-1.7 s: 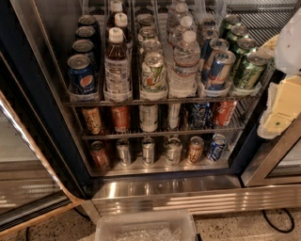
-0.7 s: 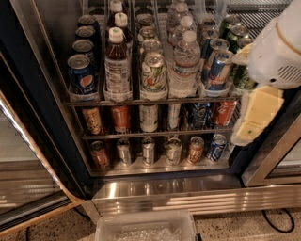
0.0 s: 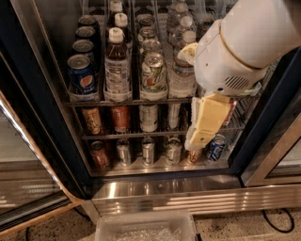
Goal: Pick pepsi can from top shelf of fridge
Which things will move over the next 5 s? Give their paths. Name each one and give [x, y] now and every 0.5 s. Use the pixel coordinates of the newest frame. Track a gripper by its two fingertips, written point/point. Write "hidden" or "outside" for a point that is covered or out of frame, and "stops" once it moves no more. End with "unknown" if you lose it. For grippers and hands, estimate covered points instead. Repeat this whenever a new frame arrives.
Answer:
robot gripper with yellow fingers: [188, 148]/[178, 56] [180, 148]/[175, 56] [154, 145]/[164, 58] [130, 144]/[153, 61] [124, 145]/[152, 64] [119, 146]/[151, 68] [112, 146]/[150, 73] [106, 145]/[150, 75] [103, 142]/[149, 73] [100, 138]/[147, 72] [83, 124]/[139, 69]

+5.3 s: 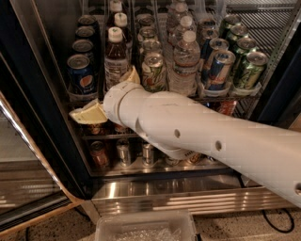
brown tea bottle with white cap: [117, 65] [104, 64] [103, 63] [109, 63] [117, 66] stops
robot gripper with yellow fingers: [70, 114]/[133, 66] [54, 110]/[122, 65] [53, 109]/[121, 64] [67, 107]/[131, 63] [85, 106]/[148, 63] [82, 113]/[150, 64] [63, 128]/[132, 69] [62, 123]/[121, 72] [60, 118]/[110, 75] [58, 116]/[102, 78] [53, 118]/[97, 80]

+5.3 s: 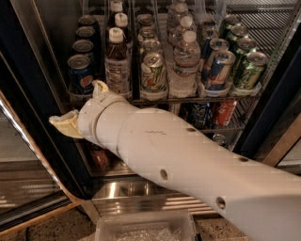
brown tea bottle with white cap: [117, 66] [117, 66] [117, 66] [117, 66] [117, 66] [117, 66] [117, 66] [117, 66] [117, 66] [123, 66] [125, 66]
robot gripper with yellow fingers: [50, 119]/[95, 82] [50, 115]/[89, 86] [47, 113]/[93, 83] [44, 111]/[91, 80] [40, 108]/[89, 78] [39, 100]/[92, 73] [41, 96]/[94, 72] [48, 90]/[94, 69] [56, 84]/[95, 67] [60, 75]/[101, 59] [63, 70]/[101, 57]

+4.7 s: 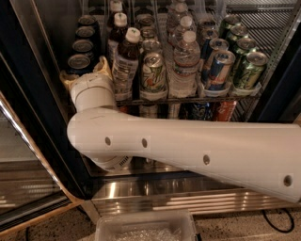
blue Pepsi can: [83, 77] [85, 76] [84, 76] [83, 76] [81, 77] [81, 76] [82, 75] [81, 60] [79, 53] [79, 55] [80, 61]
blue Pepsi can: [90, 34] [90, 34] [90, 34] [90, 34] [90, 34] [90, 34] [90, 34] [90, 35] [90, 37] [90, 39] [89, 42]
robot gripper with yellow fingers: [62, 72]/[103, 57] [64, 70]/[100, 58] [64, 70]/[98, 58] [63, 71]/[96, 59] [61, 71]/[94, 59] [61, 70]/[95, 60] [61, 68]/[95, 59] [58, 49]/[96, 41] [55, 41]/[94, 33] [54, 43]/[93, 35] [54, 48]/[94, 40]

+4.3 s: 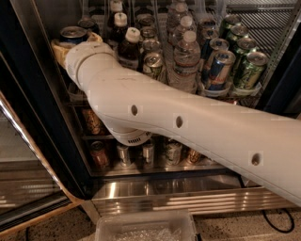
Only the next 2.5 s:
blue Pepsi can: [78, 53] [79, 59] [81, 66] [83, 72] [85, 80] [87, 94]
blue Pepsi can: [90, 38] [89, 41] [89, 44] stops
robot gripper with yellow fingers: [54, 41]/[93, 33] [54, 47]/[94, 38] [54, 52]/[95, 43] [56, 57]/[97, 48] [59, 66]/[99, 55] [60, 79]/[102, 67]

